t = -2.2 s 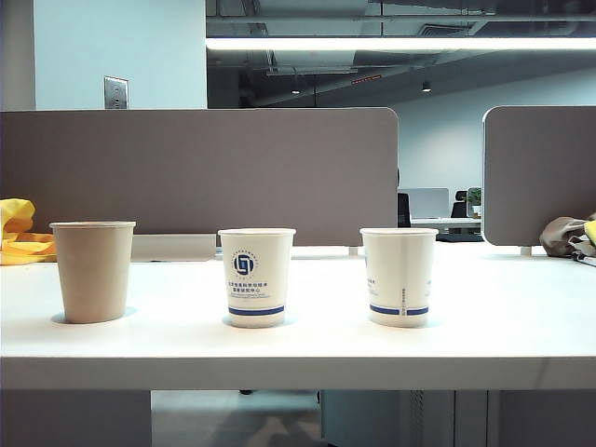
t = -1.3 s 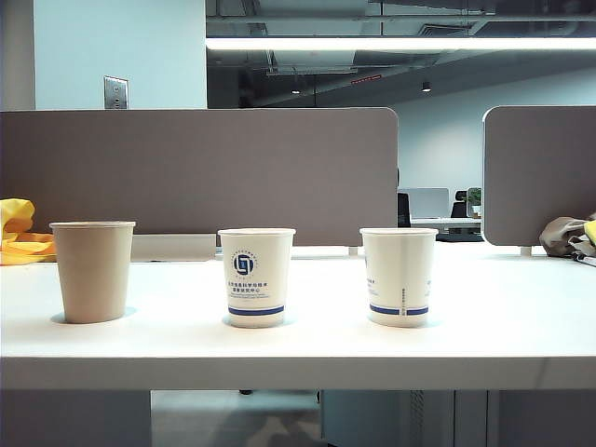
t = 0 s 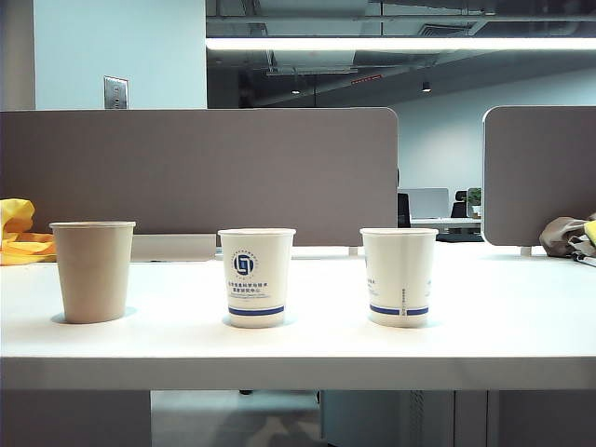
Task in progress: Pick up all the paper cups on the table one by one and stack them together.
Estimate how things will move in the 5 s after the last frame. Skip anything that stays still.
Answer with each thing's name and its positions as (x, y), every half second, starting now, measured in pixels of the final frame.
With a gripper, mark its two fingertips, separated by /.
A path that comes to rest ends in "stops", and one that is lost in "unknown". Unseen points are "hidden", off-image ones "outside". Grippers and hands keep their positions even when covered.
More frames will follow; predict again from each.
white paper cup with blue logo: (399, 276) (399, 276) (399, 276) (399, 276) (399, 276) (397, 275) (396, 275) (400, 275) (378, 222) (318, 174) (251, 161)
robot's left gripper: outside outside (70, 66)/(73, 64) (78, 154)/(94, 144) (50, 196)/(72, 188) (40, 229)/(63, 221) (44, 247)/(67, 239) (54, 254)/(76, 245) (56, 254)/(78, 246) (59, 252)/(81, 243) (65, 249)/(86, 241)
robot's right gripper: outside outside (447, 100)/(457, 105) (429, 184)/(444, 189) (421, 184)/(442, 190) (415, 200)/(437, 206) (398, 231)/(420, 236) (414, 248)/(420, 249) (405, 226)/(406, 226) (326, 110)/(327, 110) (265, 137)/(266, 138)

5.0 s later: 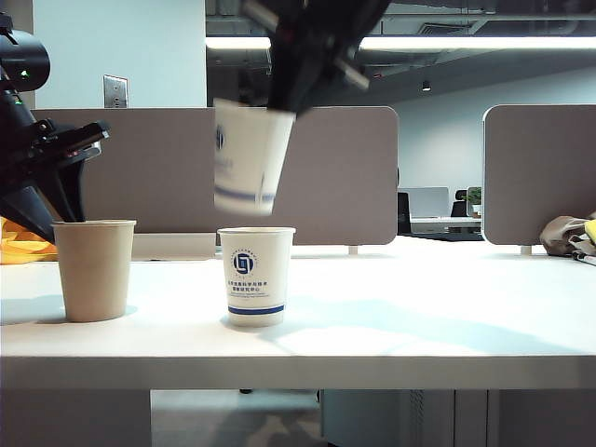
white paper cup with blue logo: (250, 157) (258, 207) (260, 264) stops
brown paper cup: (95, 269) (98, 269) (101, 269) (113, 258) (139, 222) (205, 150) (228, 137) (238, 167) (248, 185) (261, 240) (261, 240)
robot's left gripper: (65, 249)/(86, 241) (68, 249)/(90, 239) (71, 253)/(91, 245) (84, 255)/(87, 254) (102, 206)/(105, 204) (187, 125)/(190, 122) (199, 136)/(202, 134) (211, 170)/(214, 167) (208, 194)/(225, 183) (215, 182)/(233, 170) (231, 116)/(234, 114)
robot's right gripper: (266, 129)/(267, 130) (272, 168)/(273, 168) (267, 175)/(284, 180) (273, 174)/(290, 179) (312, 143)/(329, 146) (363, 105)/(380, 106) (374, 91)/(391, 93) (377, 93)/(394, 94) (378, 94)/(396, 95) (381, 96)/(398, 98) (369, 91)/(370, 91)

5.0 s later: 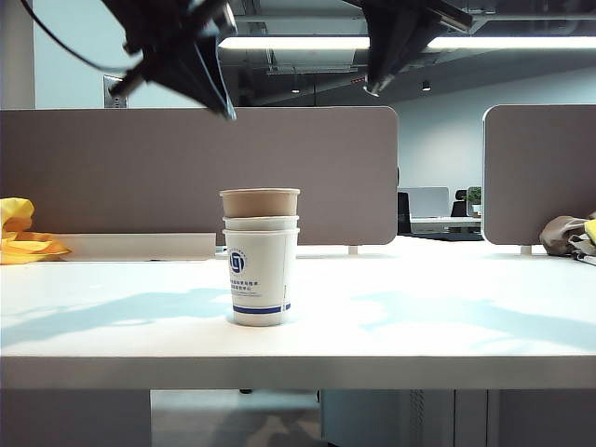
robot's left gripper: (230, 116)/(234, 113) outside outside outside outside outside outside outside outside outside outside
robot's right gripper: (369, 90)/(370, 91) outside outside outside outside outside (543, 28)/(544, 28) (543, 28)/(544, 28) (543, 28)/(544, 28) (530, 24)/(530, 24) (575, 0)/(576, 1)

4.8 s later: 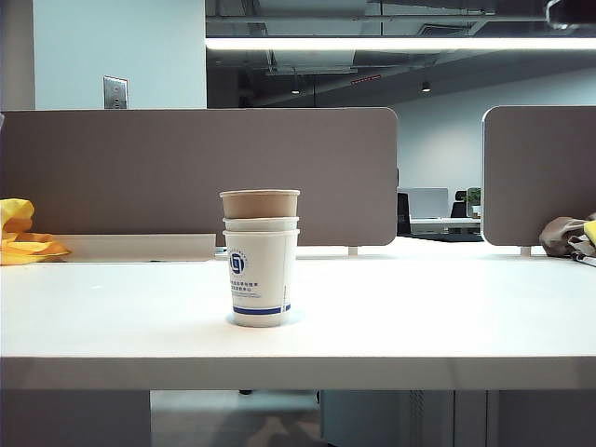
robot's right gripper: (553, 15)/(554, 16) outside outside outside outside outside outside outside outside outside outside

